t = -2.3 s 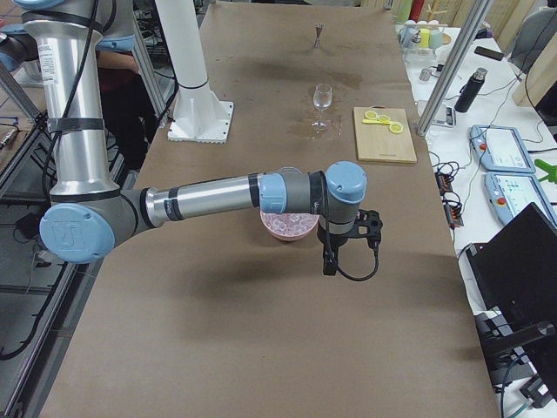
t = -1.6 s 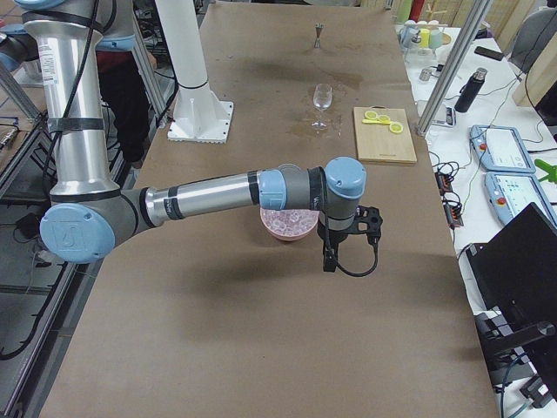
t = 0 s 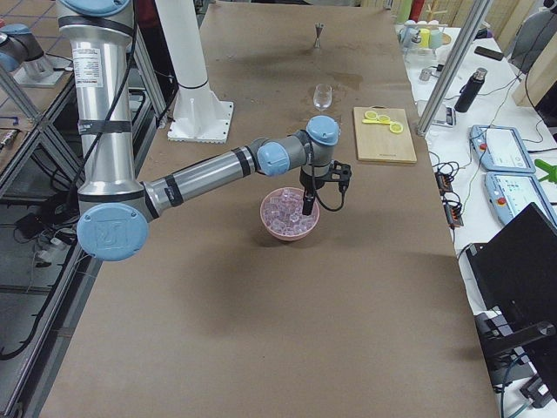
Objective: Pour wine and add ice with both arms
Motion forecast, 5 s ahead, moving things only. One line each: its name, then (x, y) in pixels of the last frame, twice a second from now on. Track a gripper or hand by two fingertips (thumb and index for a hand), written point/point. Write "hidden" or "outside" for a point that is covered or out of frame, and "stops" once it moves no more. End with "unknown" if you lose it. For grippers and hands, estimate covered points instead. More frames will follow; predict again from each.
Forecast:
robot's left gripper: outside outside outside outside outside/(300, 0) (306, 5)/(302, 9) (304, 10)/(301, 16) (304, 16)/(301, 21) (309, 18)/(307, 23) (312, 19)/(310, 24) (314, 21)/(312, 27)
robot's right gripper: (310, 192)/(306, 214) (302, 200)/(299, 219) (297, 202)/(294, 220) (295, 208)/(293, 224) (297, 204)/(295, 219) (296, 206)/(294, 221) (294, 212)/(292, 224) (295, 210)/(293, 223) (296, 212)/(293, 225) stops

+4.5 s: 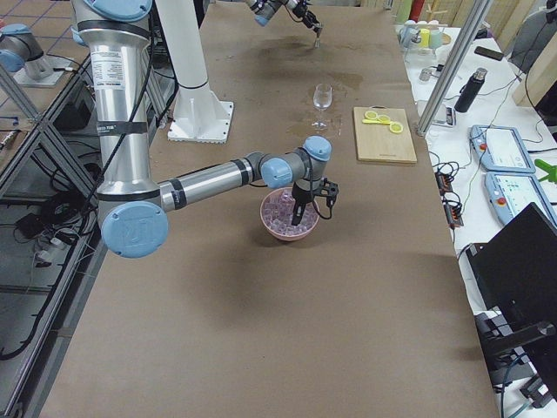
robot's left gripper: (312, 19)/(310, 25) (314, 21)/(312, 27) (313, 24)/(311, 30) (311, 26)/(309, 31) (312, 27)/(311, 32) (314, 29)/(312, 33) stops

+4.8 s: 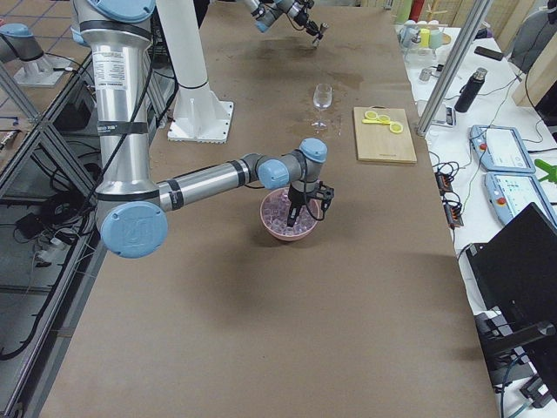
steel jigger: (319, 34) (328, 36) (337, 38) (344, 41) (342, 47) (341, 53) (340, 59) (333, 64) (324, 69) stops
clear ice cube: (291, 226) (292, 222) (294, 218) (296, 213) (301, 207) (308, 199) (317, 190) (320, 186) (321, 184) stops
robot's left gripper: (315, 31)/(314, 32) (320, 32)/(320, 33) (333, 39)/(332, 40) (342, 37)/(341, 38) (340, 47)/(339, 48) (339, 56)/(337, 58) (341, 56)/(339, 60) (335, 61)/(333, 65) (329, 66)/(326, 70) stops
robot's right gripper: (293, 219)/(290, 227) (292, 221)/(290, 226) (294, 217)/(292, 222) (299, 207)/(297, 212) (305, 201)/(304, 206) (316, 192)/(314, 198) (323, 185)/(321, 191) (325, 180)/(323, 185) stops

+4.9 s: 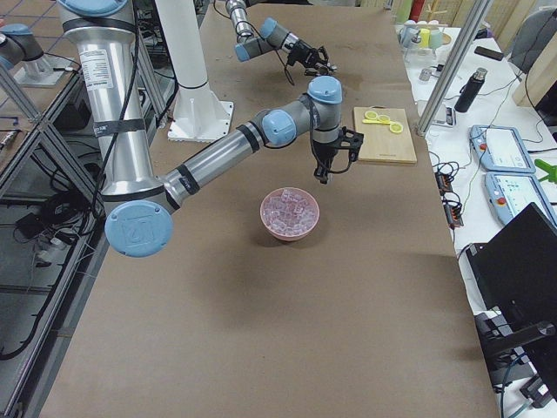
steel jigger: (321, 70) (323, 69) (326, 67) hidden hidden hidden hidden hidden hidden (330, 28) hidden
clear ice cube: (322, 182) (324, 179) (326, 176) (331, 163) (336, 146) (339, 130) (337, 113) (333, 99) (327, 86) (321, 84) (319, 88)
robot's left gripper: (329, 67)/(327, 71) (331, 65)/(329, 69) (333, 64)/(331, 68) (335, 64)/(332, 67) (335, 64)/(333, 67) (334, 60)/(332, 65) (332, 57)/(330, 62) (337, 49)/(335, 53) (333, 39)/(332, 42) (326, 24)/(325, 26) (323, 21)/(322, 23)
robot's right gripper: (326, 177)/(324, 183) (326, 178)/(325, 183) (328, 174)/(326, 180) (335, 161)/(333, 166) (340, 145)/(339, 150) (342, 123)/(342, 129) (340, 109)/(339, 114) (333, 94)/(333, 98) (328, 82)/(328, 86) (318, 80)/(318, 84) (319, 81)/(319, 85)

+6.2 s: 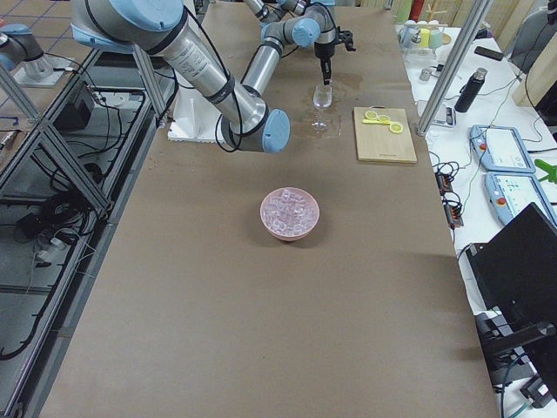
hand on the left: outside outside outside outside outside outside outside outside outside (124, 65)/(120, 72) (90, 107)/(88, 114)
robot's left gripper: (324, 21)/(324, 23) (323, 24)/(323, 26) (322, 26)/(322, 28) (322, 27)/(322, 29) (321, 28)/(321, 30) (322, 27)/(321, 30) (320, 25)/(319, 31) (307, 19)/(304, 27) (302, 10)/(300, 16) outside outside
robot's right gripper: (326, 81)/(326, 85) (327, 78)/(329, 87) (343, 79)/(346, 94) (351, 121)/(358, 140) (350, 183)/(360, 207) (344, 267)/(350, 300) (338, 286)/(341, 321) (344, 282)/(346, 316) (345, 280)/(346, 314) stops

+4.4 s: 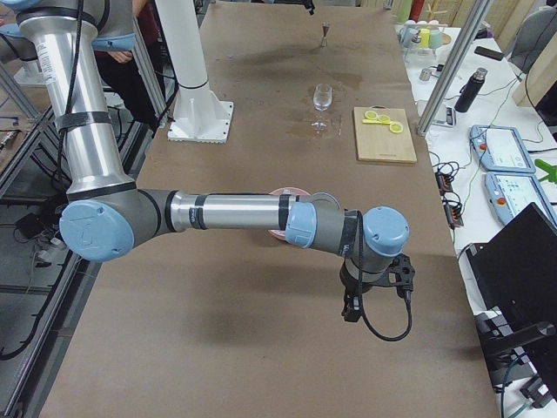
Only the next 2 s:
hand on the left: (131, 55)/(128, 62) (98, 97)/(96, 104) (74, 136)/(73, 145) (72, 170)/(71, 180) (70, 202)/(69, 214)
hand on the right: outside outside (120, 100)/(126, 104) (119, 124)/(124, 130) (117, 147)/(123, 156)
robot's left gripper: outside/(308, 2) outside outside outside outside

